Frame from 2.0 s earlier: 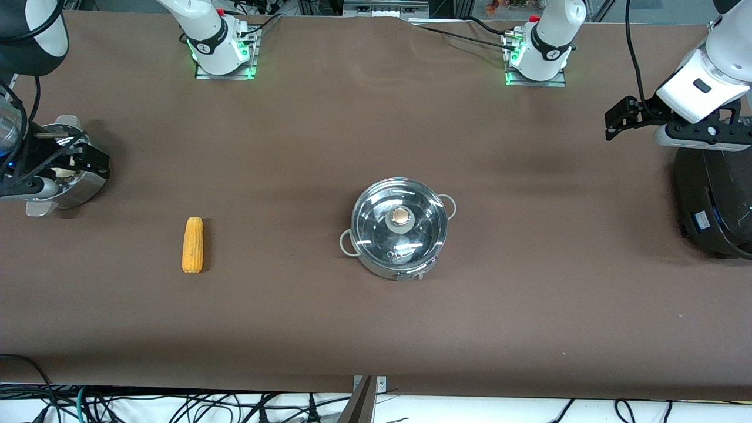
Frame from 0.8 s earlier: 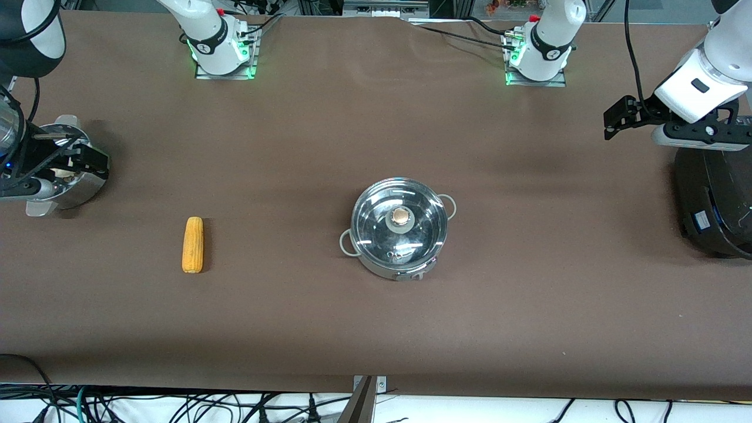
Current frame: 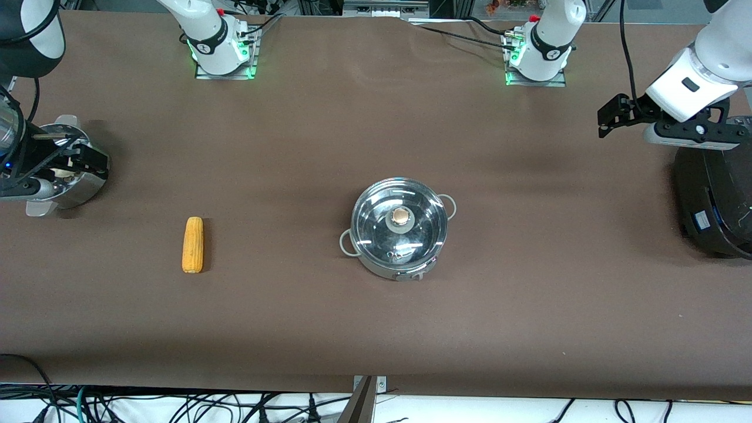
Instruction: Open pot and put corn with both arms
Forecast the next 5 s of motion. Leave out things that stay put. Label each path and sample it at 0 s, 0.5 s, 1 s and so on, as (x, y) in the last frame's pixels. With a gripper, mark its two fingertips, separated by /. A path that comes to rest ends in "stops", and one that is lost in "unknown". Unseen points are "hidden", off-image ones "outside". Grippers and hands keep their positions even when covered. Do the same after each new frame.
glass pot lid with knob: (399, 221) (399, 221) (399, 221) (399, 221) (399, 221) (399, 221) (399, 221) (406, 221) (434, 220) (462, 220) (506, 224)
robot's left gripper: (602, 133)/(649, 138) (568, 130)/(616, 134) (495, 152)/(539, 153) (421, 190)/(461, 187) (377, 205)/(413, 203) (383, 218)/(414, 217) (389, 221)/(414, 221) (391, 222)/(409, 222) (388, 212)/(407, 212) (430, 211)/(451, 210) (499, 227)/(521, 229)
robot's right gripper: (55, 177)/(104, 175) (55, 177)/(104, 175) (55, 177)/(104, 175) (55, 177)/(104, 175) (76, 197)/(121, 194) (111, 225)/(151, 222) (147, 230)/(181, 227) (160, 233)/(192, 230) (171, 237)/(202, 235) (182, 239)/(197, 238) (175, 241)/(189, 239)

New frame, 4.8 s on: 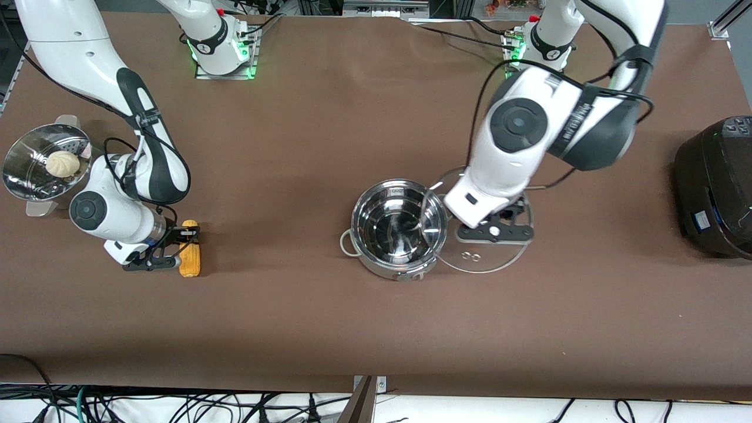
glass pot lid with knob: (477, 220) (539, 228) (560, 238) (550, 234) stops
yellow corn cob: (189, 248) (176, 236) (222, 216) (329, 215) (385, 218) (392, 229) (398, 226) (398, 228) (401, 235) (409, 233) (409, 233)
robot's left gripper: (468, 220)/(490, 220) (534, 231)/(556, 235) (559, 240)/(578, 246) (547, 233)/(563, 238) (541, 228)/(557, 234) (538, 225)/(565, 235) (548, 217)/(581, 228) (567, 185)/(606, 195) (596, 154)/(642, 165) (624, 141)/(674, 148) (624, 141)/(673, 146)
robot's right gripper: (182, 241)/(195, 240) (169, 230)/(180, 228) (216, 203)/(229, 202) (325, 199)/(338, 199) (380, 204)/(391, 203) (385, 219)/(396, 218) (392, 214)/(401, 214) (380, 215)/(410, 213) (341, 228)/(379, 227) (216, 240)/(260, 237) (103, 222)/(146, 227)

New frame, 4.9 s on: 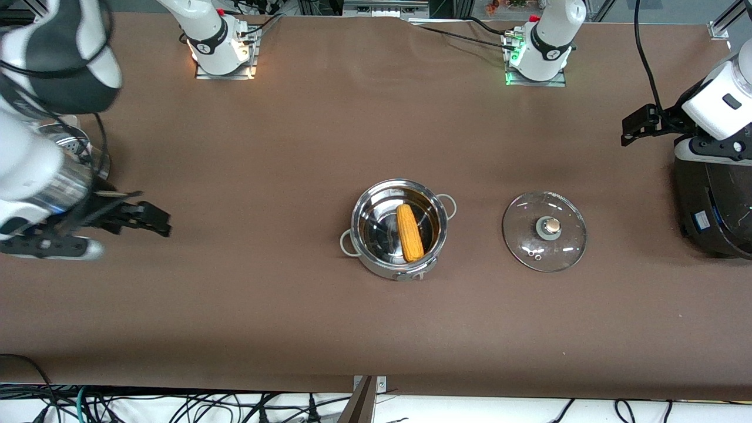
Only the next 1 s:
robot's right gripper: (120, 229)/(164, 232) (60, 178)/(102, 189) (63, 159)/(109, 163)

